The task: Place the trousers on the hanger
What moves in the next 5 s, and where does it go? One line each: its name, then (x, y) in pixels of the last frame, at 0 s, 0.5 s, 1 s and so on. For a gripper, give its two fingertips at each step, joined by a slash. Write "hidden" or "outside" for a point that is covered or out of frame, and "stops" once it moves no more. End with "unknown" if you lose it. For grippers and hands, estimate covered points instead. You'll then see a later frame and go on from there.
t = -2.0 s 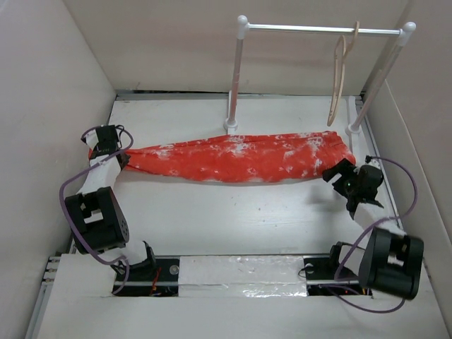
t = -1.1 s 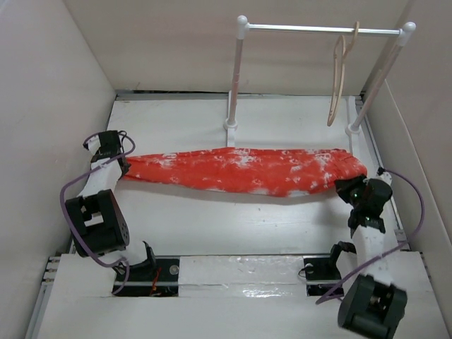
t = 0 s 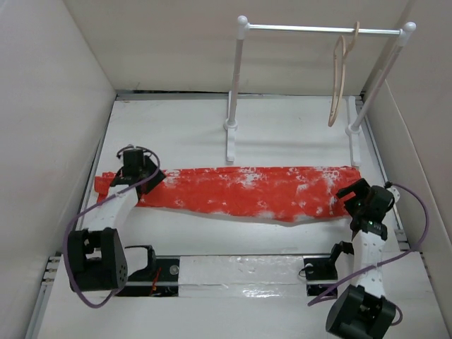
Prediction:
red and white trousers: (240, 191) (237, 185) (237, 185) (221, 185) (201, 191) (227, 184) (244, 181) (242, 181) (198, 194) (200, 203) (200, 203)
robot's left gripper: (155, 183)/(164, 176) (215, 183)/(224, 182) (234, 184)/(236, 184) (222, 195)/(224, 195) (208, 200)/(210, 200) (224, 210)/(226, 210) (279, 198)/(280, 198) (219, 162)/(223, 160) (135, 139)/(139, 137) (149, 155)/(157, 152) (207, 188)/(214, 186)
robot's right gripper: (340, 190)/(352, 206) (340, 174)/(352, 188) (349, 182)/(359, 199) (343, 176)/(343, 176) (285, 178)/(285, 178) (307, 134)/(307, 134) (295, 123)/(295, 123) (263, 127)/(263, 127) (159, 164)/(159, 164) (183, 204)/(188, 199) (250, 208)/(250, 208)

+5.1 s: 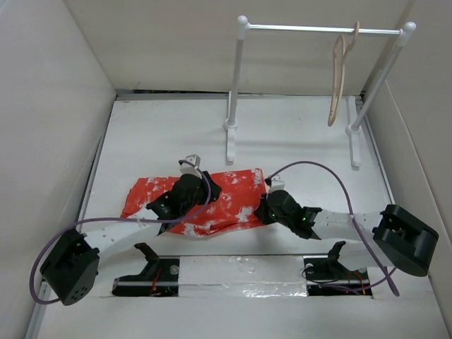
beige hanger: (340, 72) (340, 72) (340, 72) (343, 69) (340, 77) (298, 140) (282, 160) (281, 162) (278, 191) (270, 198) (267, 197)
robot's left gripper: (213, 189)/(220, 188) (231, 168)/(233, 168) (226, 169)/(232, 170) (228, 171)/(234, 173) (226, 171)/(237, 173) (242, 161)/(254, 164) (276, 143)/(290, 146) (282, 134)/(287, 134) (271, 164)/(273, 164) (253, 178)/(255, 178) (246, 177)/(248, 176)
robot's right gripper: (255, 212)/(255, 212) (292, 147)/(292, 147) (332, 74)/(355, 81) (341, 90)/(341, 90) (345, 97)/(345, 97) (295, 169)/(295, 169) (286, 181)/(286, 181) (285, 184)/(285, 184) (278, 190)/(297, 187) (277, 197)/(280, 196) (258, 201)/(265, 199)

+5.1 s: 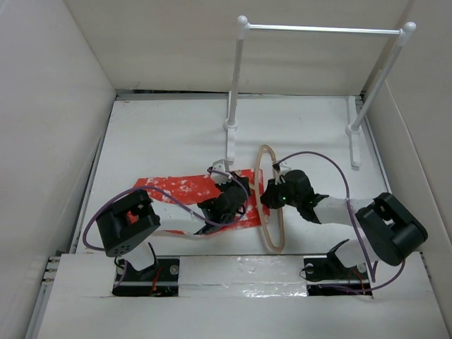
red and white trousers: (200, 203) (228, 193) (243, 189) (243, 189) (244, 186) (241, 180) (243, 177) (243, 174) (250, 159) (267, 151) (329, 114)
beige hanger: (266, 196) (253, 197) (243, 200) (242, 199) (240, 194) (242, 185) (247, 179) (247, 166) (261, 145) (285, 130) (326, 94)
robot's left gripper: (245, 177)/(247, 177) (232, 176)/(235, 176) (228, 178)/(230, 178) (229, 175)/(232, 175) (233, 169)/(236, 169) (245, 152)/(247, 153) (250, 153)/(253, 153) (258, 137)/(265, 138) (239, 109)/(262, 114) (195, 121)/(215, 123) (207, 165)/(225, 169)
robot's right gripper: (259, 199)/(260, 199) (289, 180)/(289, 180) (304, 182)/(304, 182) (305, 181)/(305, 181) (304, 180)/(309, 181) (269, 185)/(281, 178) (238, 190)/(242, 188) (237, 179)/(239, 179) (256, 159)/(256, 159) (283, 140)/(284, 141) (326, 91)/(326, 93)

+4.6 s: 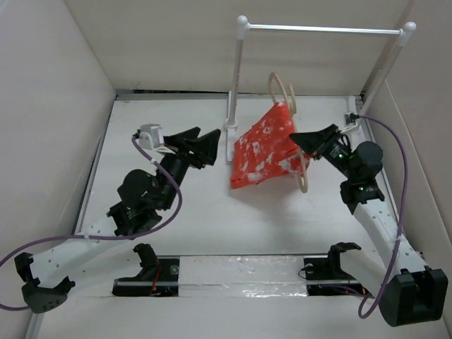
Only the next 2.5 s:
red and white trousers: (270, 149) (344, 105) (332, 100) (332, 96) (322, 100) (319, 102)
beige hanger: (290, 127) (335, 86) (340, 73) (344, 68) (340, 70) (338, 71)
robot's left gripper: (200, 127)/(220, 129) (206, 166)/(224, 170) (209, 168)/(226, 172) (209, 169)/(227, 173) (206, 168)/(224, 172) (203, 167)/(223, 170)
robot's right gripper: (291, 133)/(291, 134) (328, 88)/(328, 89) (336, 73)/(336, 75) (339, 70)/(339, 72) (343, 70)/(345, 83) (321, 123)/(332, 121)

